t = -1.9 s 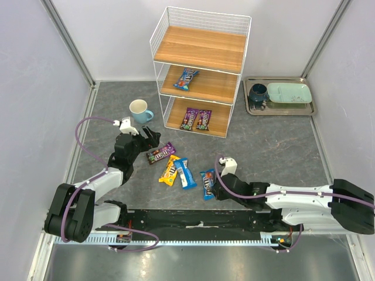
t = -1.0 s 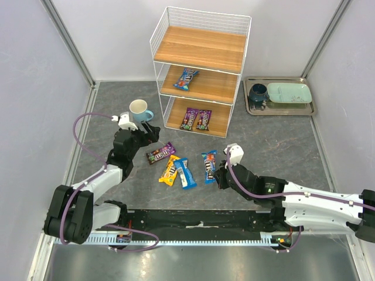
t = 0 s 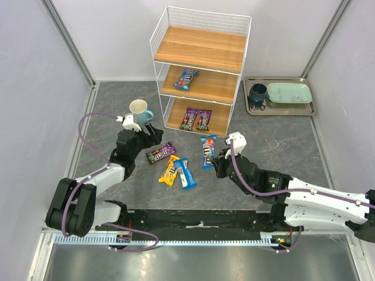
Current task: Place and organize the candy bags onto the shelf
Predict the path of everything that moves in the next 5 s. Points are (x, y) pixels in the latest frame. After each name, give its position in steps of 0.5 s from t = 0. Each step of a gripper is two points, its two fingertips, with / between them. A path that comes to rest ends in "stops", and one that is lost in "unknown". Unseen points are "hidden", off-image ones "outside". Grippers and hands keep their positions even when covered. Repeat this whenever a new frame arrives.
blue M&M's candy bag: (209, 152) (203, 128) (200, 107) (199, 90) (198, 84) (197, 82) stops
robot's right gripper: (211, 158)/(211, 158) (205, 136)/(205, 136) (199, 110)/(199, 110) (200, 97)/(200, 97) (198, 91)/(198, 91) (198, 88)/(198, 88) (198, 86)/(198, 86) (191, 84)/(204, 84) (200, 91)/(214, 90) (181, 146)/(193, 138) (183, 186)/(195, 175)

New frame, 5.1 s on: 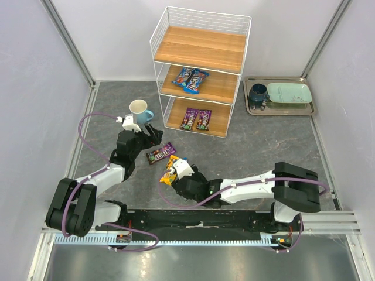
blue M&M's candy bag: (185, 173) (185, 173) (186, 173) (188, 172) (181, 174) (177, 178) (172, 183) (174, 187) (178, 189) (184, 186) (196, 169)
robot's left gripper: (148, 134)/(162, 131) (148, 134)/(162, 131) (148, 134)/(162, 131) (148, 134)/(162, 131) (148, 134)/(162, 131) (148, 134)/(162, 131) (148, 134)/(162, 131) (148, 134)/(162, 131) (148, 135)/(162, 132) (148, 134)/(162, 131) (162, 134)/(171, 135)
robot's right gripper: (182, 187)/(194, 177) (180, 184)/(193, 175) (182, 182)/(190, 177) (192, 177)/(198, 175) (184, 176)/(188, 175) (178, 181)/(181, 182) (176, 178)/(183, 181) (179, 168)/(193, 165) (169, 185)/(182, 180) (181, 181)/(182, 180) (201, 164)/(201, 164)

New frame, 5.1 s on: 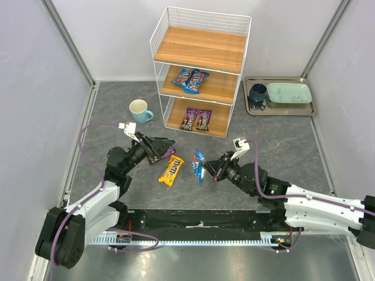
blue M&M's candy bag: (199, 166) (197, 168) (200, 170) (202, 170) (198, 168) (194, 158) (187, 151) (185, 174) stops
robot's left gripper: (167, 138)/(174, 140) (186, 154)/(185, 156) (196, 163)/(195, 165) (195, 163)/(194, 165) (197, 161)/(196, 161) (193, 156)/(193, 156) (186, 137)/(186, 137) (178, 162)/(193, 163) (155, 146)/(172, 143) (152, 152)/(169, 150) (153, 151)/(169, 149)
robot's right gripper: (201, 163)/(201, 163) (198, 164)/(198, 164) (202, 166)/(202, 166) (204, 167)/(204, 167) (197, 166)/(197, 166) (206, 166)/(211, 163) (202, 173)/(211, 170) (211, 169)/(221, 166) (203, 182)/(204, 181) (184, 175)/(184, 175) (181, 172)/(181, 172)

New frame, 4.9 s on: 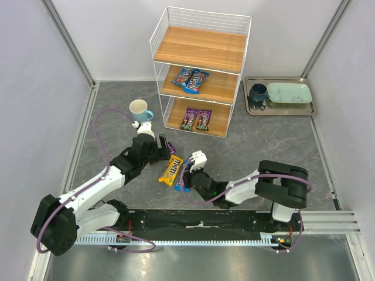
blue M&M's candy bag: (186, 176) (186, 178) (188, 179) (188, 179) (190, 176) (199, 155) (214, 111) (211, 89) (208, 85) (210, 83) (212, 83)
robot's right gripper: (180, 171)/(180, 171) (184, 175)/(184, 175) (181, 170)/(190, 168) (187, 185)/(199, 186) (192, 185)/(193, 186) (197, 164)/(197, 164) (212, 120)/(212, 120) (214, 95)/(214, 95) (211, 91)/(211, 91) (214, 85)/(214, 85) (209, 86)/(219, 84)

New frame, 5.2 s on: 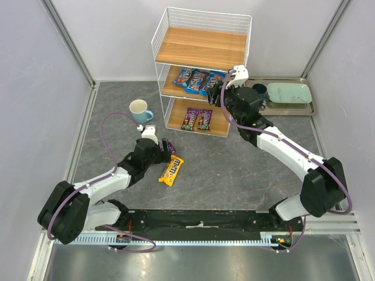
yellow M&M's candy bag: (171, 170) (171, 170) (171, 170) (171, 170) (171, 170) (181, 167) (193, 101) (195, 50) (193, 40) (189, 44) (188, 45)
robot's right gripper: (207, 88)/(218, 86) (197, 106)/(207, 102) (180, 166)/(191, 165) (170, 178)/(180, 180) (170, 179)/(172, 180) (178, 173)/(178, 173) (190, 108)/(190, 108) (191, 47)/(191, 47) (186, 49)/(186, 49) (188, 52)/(189, 51) (190, 47)/(201, 41)

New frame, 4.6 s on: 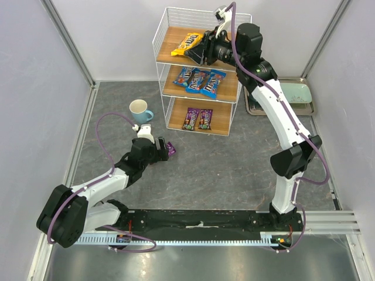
purple M&M's candy bag: (161, 153) (161, 153) (161, 153) (161, 153) (161, 153) (161, 154) (171, 156) (178, 172) (179, 175) stops
robot's right gripper: (186, 53)/(192, 49) (195, 45)/(206, 39) (174, 153)/(184, 145) (180, 151)/(192, 149) (170, 143)/(179, 142) (171, 148)/(175, 147) (182, 152)/(182, 152) (188, 176)/(194, 178) (206, 165)/(206, 165) (190, 165)/(190, 165) (195, 164)/(195, 164)

